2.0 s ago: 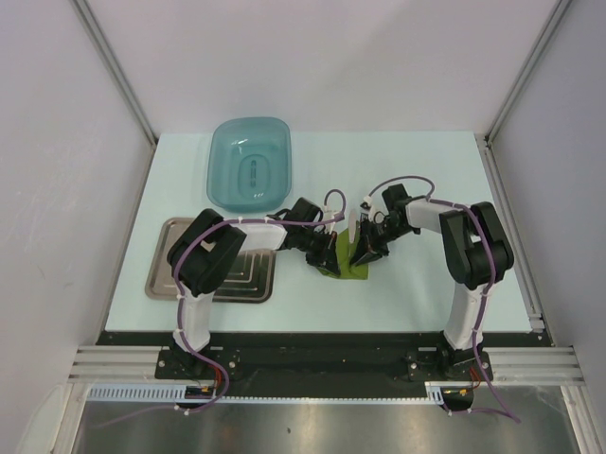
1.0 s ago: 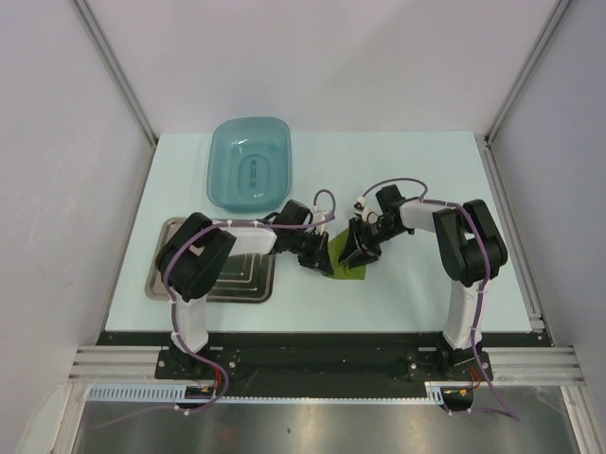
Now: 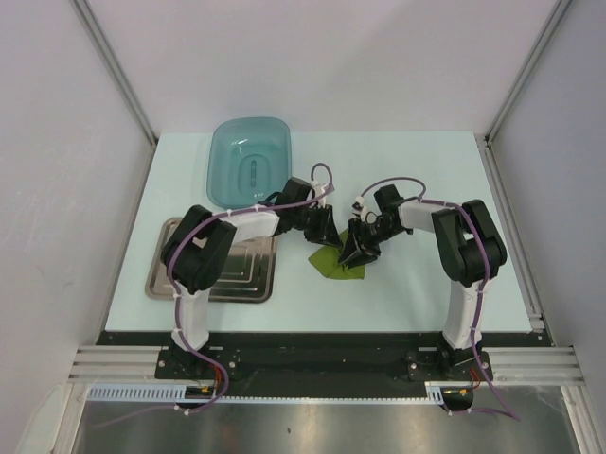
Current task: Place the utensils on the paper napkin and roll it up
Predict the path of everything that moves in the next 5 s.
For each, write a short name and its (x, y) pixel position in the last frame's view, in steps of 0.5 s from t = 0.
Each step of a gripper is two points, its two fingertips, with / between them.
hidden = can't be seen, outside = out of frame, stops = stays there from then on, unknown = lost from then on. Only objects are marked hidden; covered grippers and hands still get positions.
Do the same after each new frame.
robot's left gripper: (339, 244)/(342, 244) (343, 246)/(346, 245) (345, 248)/(347, 248) (339, 254)/(339, 254) (337, 253)/(337, 253) (340, 236)/(342, 236) (339, 256)/(341, 256) (336, 261)/(336, 261) (336, 261)/(336, 261) (336, 261)/(336, 261) (342, 248)/(343, 248)
robot's right gripper: (339, 263)/(347, 266) (340, 263)/(346, 266) (339, 263)/(347, 266) (341, 259)/(348, 262) (352, 261)/(352, 261) (348, 266)/(348, 266) (347, 265)/(347, 265) (351, 246)/(351, 246) (348, 251)/(348, 251) stops

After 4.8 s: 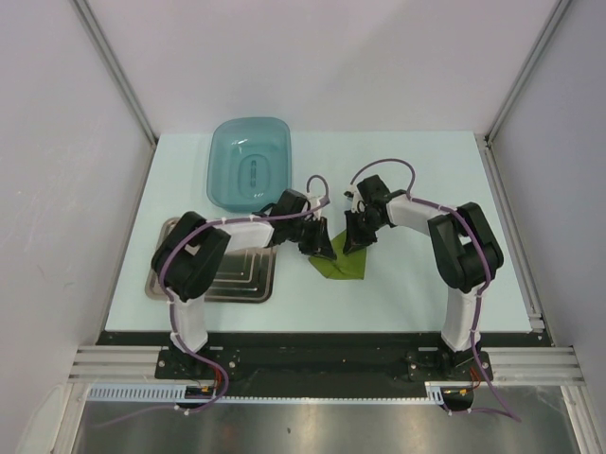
robot's left gripper: (335, 257)/(336, 258) (344, 254)/(345, 254) (344, 260)/(344, 260) (344, 260)/(344, 260) (344, 260)/(344, 260) (348, 254)/(349, 254) (350, 261)/(350, 261) (350, 261)/(350, 261) (348, 260)/(349, 260) (344, 261)/(345, 261) (344, 261)/(344, 261)

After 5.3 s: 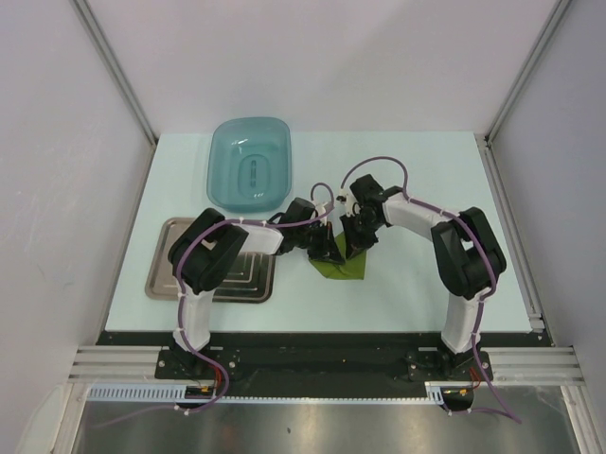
robot's right gripper: (347, 257)/(348, 257) (348, 261)/(348, 261) (347, 261)/(347, 261) (344, 246)/(344, 246) (344, 256)/(344, 256) (347, 261)/(347, 261) (345, 262)/(345, 262) (344, 260)/(344, 260) (346, 254)/(346, 254) (345, 251)/(345, 251) (346, 245)/(346, 245)

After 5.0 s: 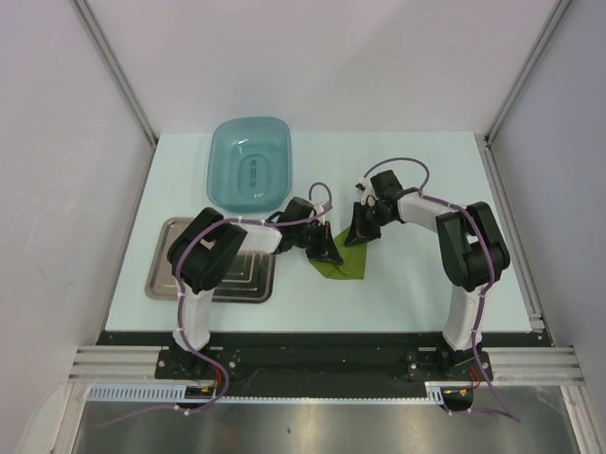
robot's left gripper: (342, 262)/(342, 262) (342, 262)/(342, 262) (342, 262)/(342, 262) (342, 261)/(342, 261) (346, 260)/(347, 260) (347, 266)/(347, 266) (346, 266)/(346, 266) (345, 265)/(346, 265) (308, 252)/(322, 251) (329, 258)/(340, 256) (340, 251)/(350, 250)

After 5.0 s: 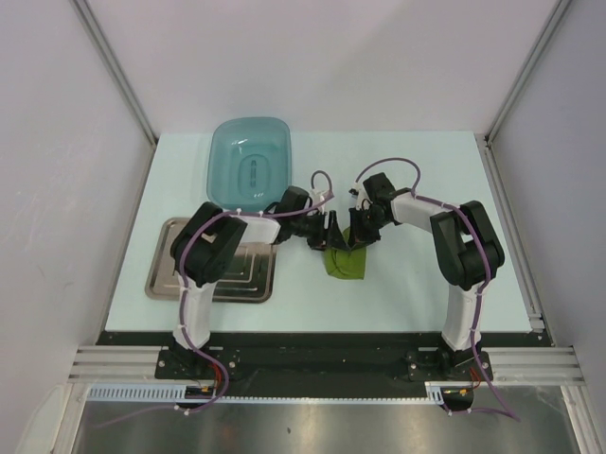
robot's left gripper: (339, 250)/(349, 249) (328, 261)/(334, 260) (330, 264)/(331, 264) (346, 271)/(346, 271) (347, 273)/(347, 273) (347, 273)/(347, 273) (347, 273)/(347, 273) (356, 271)/(356, 271) (364, 270)/(364, 270) stops

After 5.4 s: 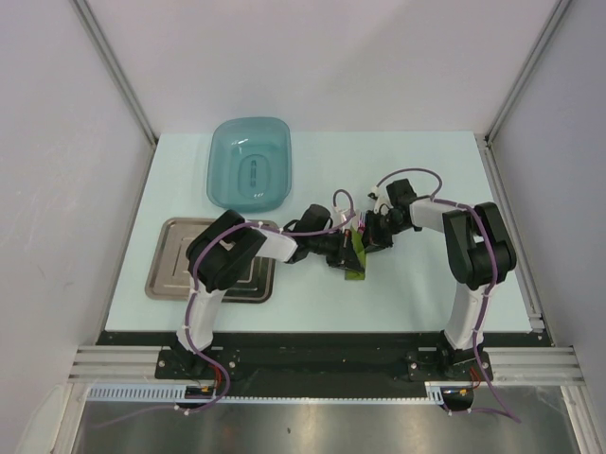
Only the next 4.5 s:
robot's right gripper: (356, 253)/(356, 253) (356, 253)/(356, 253) (356, 253)/(356, 253) (369, 242)/(376, 243) (364, 242)/(377, 246) (369, 255)/(370, 255) (368, 257)/(368, 257) (368, 257)/(368, 257) (366, 249)/(375, 251) (360, 244)/(369, 247)

